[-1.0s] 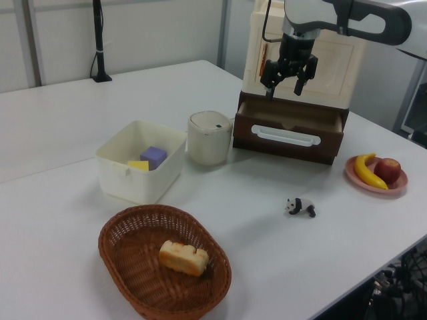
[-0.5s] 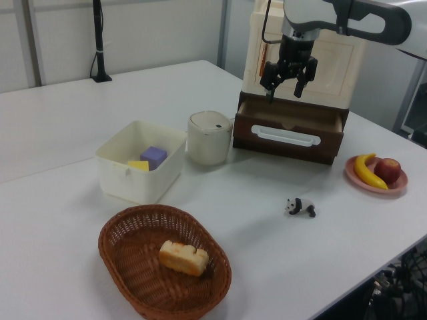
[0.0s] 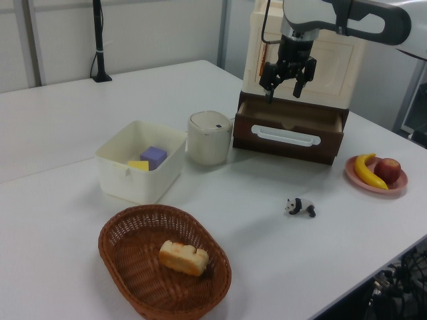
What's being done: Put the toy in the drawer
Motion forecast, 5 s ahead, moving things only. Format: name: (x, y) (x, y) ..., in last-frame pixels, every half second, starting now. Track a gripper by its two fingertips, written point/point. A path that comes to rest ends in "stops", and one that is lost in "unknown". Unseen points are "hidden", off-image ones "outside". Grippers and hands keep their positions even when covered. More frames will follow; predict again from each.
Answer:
panda toy: (300, 207) (300, 207) (300, 207) (300, 207) (300, 207) (300, 207) (300, 206) (299, 204) (287, 185) (266, 148) (269, 120)
gripper: (295, 97)/(269, 102) (292, 128)/(285, 141) (293, 166)/(292, 182) (304, 174)/(305, 193) (307, 188)/(311, 207) (305, 192)/(309, 210) (307, 199)/(308, 207) (306, 199)/(308, 207) (295, 182)/(297, 189) (273, 145)/(273, 152) (278, 116)/(277, 123)

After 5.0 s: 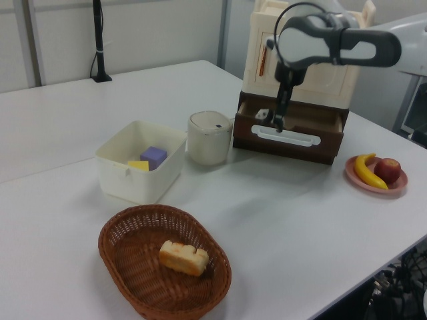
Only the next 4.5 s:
panda toy: (270, 119) (298, 104) (305, 111) (302, 117) (300, 121) (296, 127) stops
gripper: (279, 116)/(278, 122) (307, 103)/(304, 109) (317, 109)/(313, 114) (311, 118)/(308, 123) (309, 119)/(305, 125) (304, 118)/(298, 126) (301, 117)/(294, 126) (291, 105)/(287, 111) (281, 105)/(264, 114) (277, 104)/(249, 110)

